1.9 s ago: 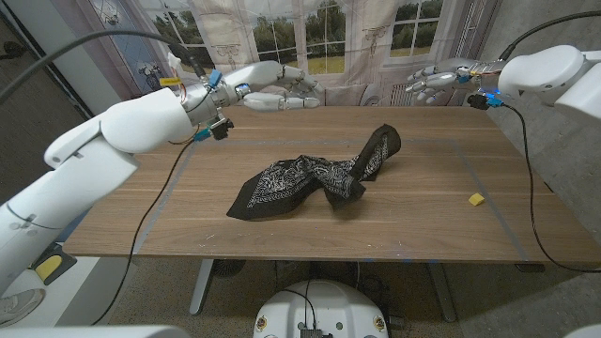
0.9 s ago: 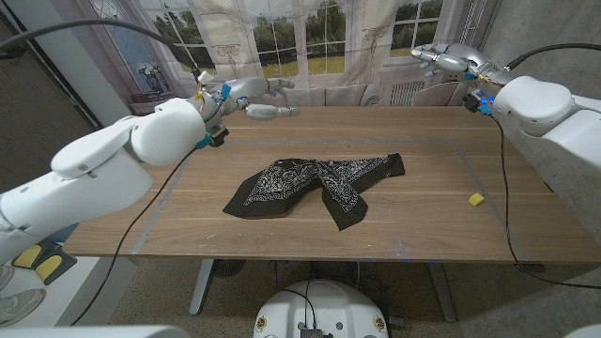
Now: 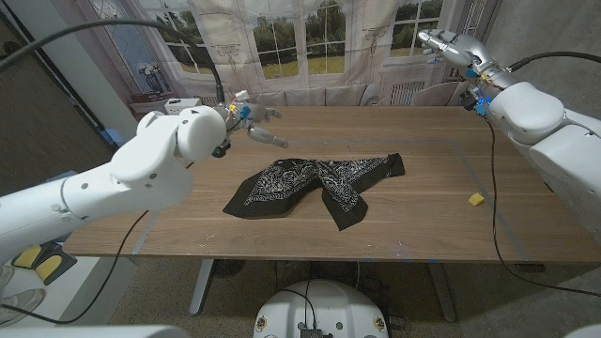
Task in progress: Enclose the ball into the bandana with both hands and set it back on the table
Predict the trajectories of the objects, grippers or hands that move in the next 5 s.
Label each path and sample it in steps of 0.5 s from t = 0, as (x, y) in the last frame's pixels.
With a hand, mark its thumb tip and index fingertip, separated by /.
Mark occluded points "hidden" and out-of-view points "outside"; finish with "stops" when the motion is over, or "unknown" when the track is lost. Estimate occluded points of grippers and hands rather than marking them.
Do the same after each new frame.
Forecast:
black paisley bandana: (310, 186) (310, 186) (310, 186) (311, 186) (313, 187) (319, 186) (318, 183) (310, 173) (293, 155) (277, 134) (267, 118)
left hand: (287, 146)/(281, 115) (288, 164)/(286, 134) (288, 176)/(288, 147) (294, 184)/(296, 157) (300, 192)/(303, 165) (306, 194)/(310, 169) (307, 186)/(309, 163) (303, 167)/(303, 147) (289, 146)/(288, 124) (275, 127)/(268, 94) (268, 113)/(257, 70)
right hand: (418, 35)/(423, 32) (424, 33)/(426, 29) (423, 33)/(426, 30) (422, 34)/(426, 32) (421, 35)/(425, 33) (420, 35)/(423, 34) (420, 34)/(424, 33) (424, 31)/(427, 29) (424, 27)/(428, 26) (424, 24)/(427, 23) (424, 22)/(426, 23)

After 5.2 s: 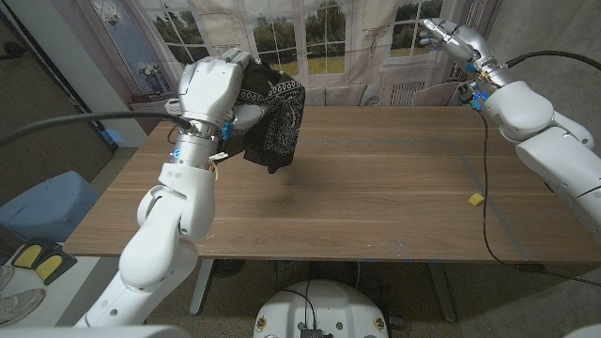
black paisley bandana: (264, 114) (274, 112) (269, 101) (269, 105) (273, 108) (275, 122) (280, 137) (286, 148) (293, 158) (295, 164) (295, 164)
left hand: (266, 109)/(254, 63) (271, 105)/(255, 62) (269, 95)/(250, 52) (277, 103)/(270, 60) (279, 107)/(287, 62) (284, 122)/(300, 82) (289, 135)/(303, 100) (294, 144)/(303, 112) (299, 153)/(303, 124) (304, 157)/(297, 128) (301, 155)/(288, 129)
right hand: (424, 22)/(425, 23) (420, 21)/(421, 23) (417, 19)/(415, 22) (416, 20)/(411, 24) (417, 22)/(408, 26) (416, 23)/(406, 27) (414, 23)/(404, 28) (411, 25)/(402, 29) (407, 27)/(400, 31) (404, 26)/(398, 30) (401, 26)/(394, 29)

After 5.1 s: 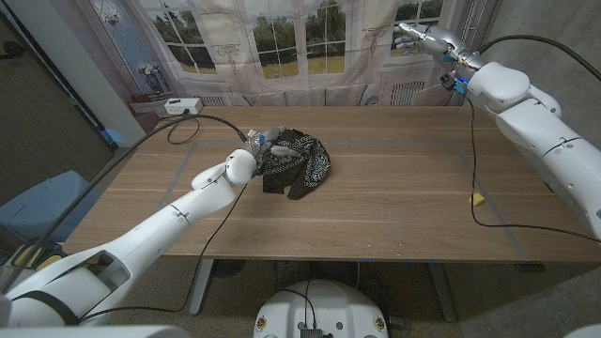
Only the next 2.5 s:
left hand: (300, 154)/(285, 130) (294, 146)/(280, 124) (288, 136)/(273, 116) (281, 116)/(263, 96) (273, 90)/(255, 70) (269, 72)/(252, 53)

